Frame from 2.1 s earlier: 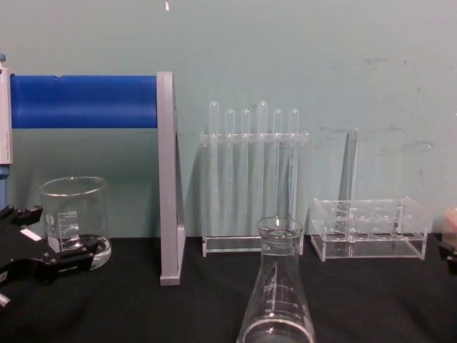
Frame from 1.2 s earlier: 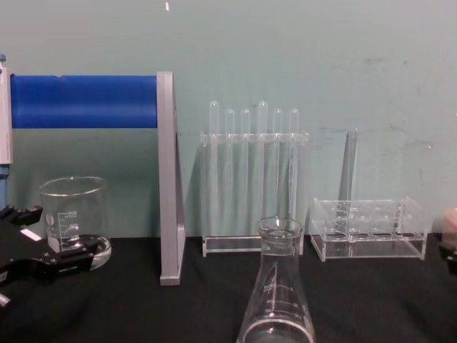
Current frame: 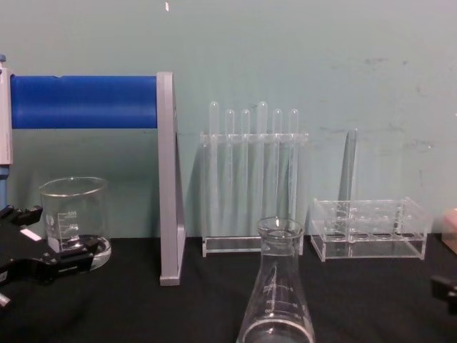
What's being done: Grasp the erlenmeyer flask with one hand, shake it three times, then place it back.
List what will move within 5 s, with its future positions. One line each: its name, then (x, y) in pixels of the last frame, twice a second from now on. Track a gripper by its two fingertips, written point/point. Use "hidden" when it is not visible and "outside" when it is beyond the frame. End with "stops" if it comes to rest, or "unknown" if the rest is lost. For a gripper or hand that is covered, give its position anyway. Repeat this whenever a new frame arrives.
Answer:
glass erlenmeyer flask: (276, 298) (276, 298) (276, 298) (276, 298) (276, 298) (276, 298) (277, 297) (282, 284) (289, 254) (295, 224) (277, 232)
robot's right gripper: (436, 281)/outside (365, 285)/(413, 257) (303, 277)/(352, 249) (263, 267)/(312, 239) (242, 259)/(292, 233) (241, 259)/(291, 232) (249, 253)/(282, 236) (257, 246)/(279, 234) (267, 190)/(291, 180) (276, 166)/(300, 158) (258, 174)/(282, 164)

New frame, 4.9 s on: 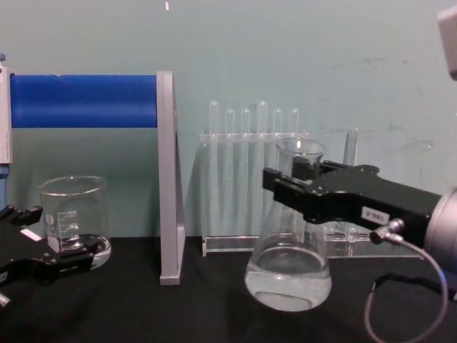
glass erlenmeyer flask: (291, 229) (224, 242) (187, 255) (242, 238) (305, 217) (345, 205) (289, 227) (234, 248) (253, 238) (319, 213) (360, 202)
robot's right gripper: (267, 173)/(291, 164) (202, 178)/(229, 167) (153, 189)/(183, 177) (232, 167)/(257, 158) (309, 154)/(334, 147) (334, 152)/(359, 145) (268, 162)/(293, 155) (203, 185)/(229, 174) (220, 182)/(245, 171) (303, 159)/(328, 152) (342, 151)/(367, 145)

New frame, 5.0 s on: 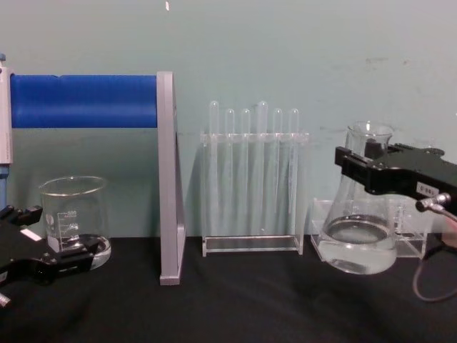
glass erlenmeyer flask: (360, 202) (337, 209) (276, 234) (237, 253) (241, 251) (295, 228) (356, 214) (350, 215) (329, 221) (311, 226) (307, 236)
robot's right gripper: (342, 151)/(367, 145) (318, 157)/(342, 150) (253, 176)/(278, 166) (204, 194)/(230, 182) (202, 193)/(228, 180) (274, 170)/(298, 161) (340, 161)/(364, 153) (350, 160)/(375, 152) (310, 167)/(334, 158) (285, 172)/(309, 162) (282, 180)/(306, 170)

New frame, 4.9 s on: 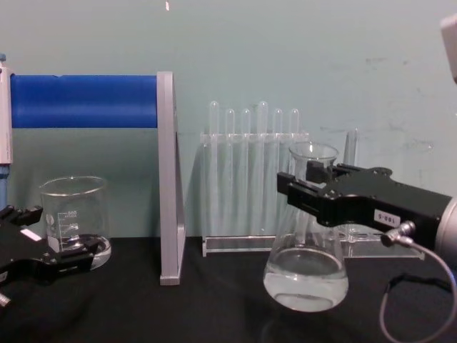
glass erlenmeyer flask: (308, 232) (304, 252) (302, 273) (301, 285) (301, 291) stops
robot's right gripper: (283, 177)/(307, 167) (279, 197)/(303, 187) (276, 221)/(299, 211) (275, 236)/(298, 225) (274, 244)/(297, 233) (274, 245)/(297, 234) (262, 249)/(308, 228) (260, 251)/(311, 227) (282, 272)/(334, 247) (356, 284)/(408, 259) (392, 246)/(447, 224)

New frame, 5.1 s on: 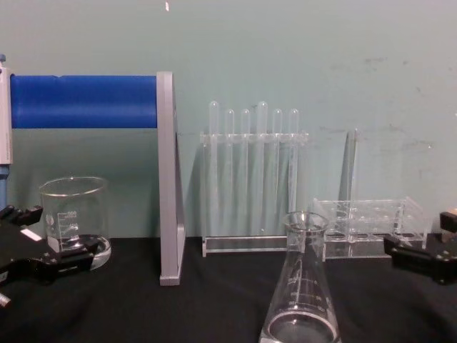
robot's right gripper: (389, 240)/(444, 217) (379, 238)/(432, 210) stops

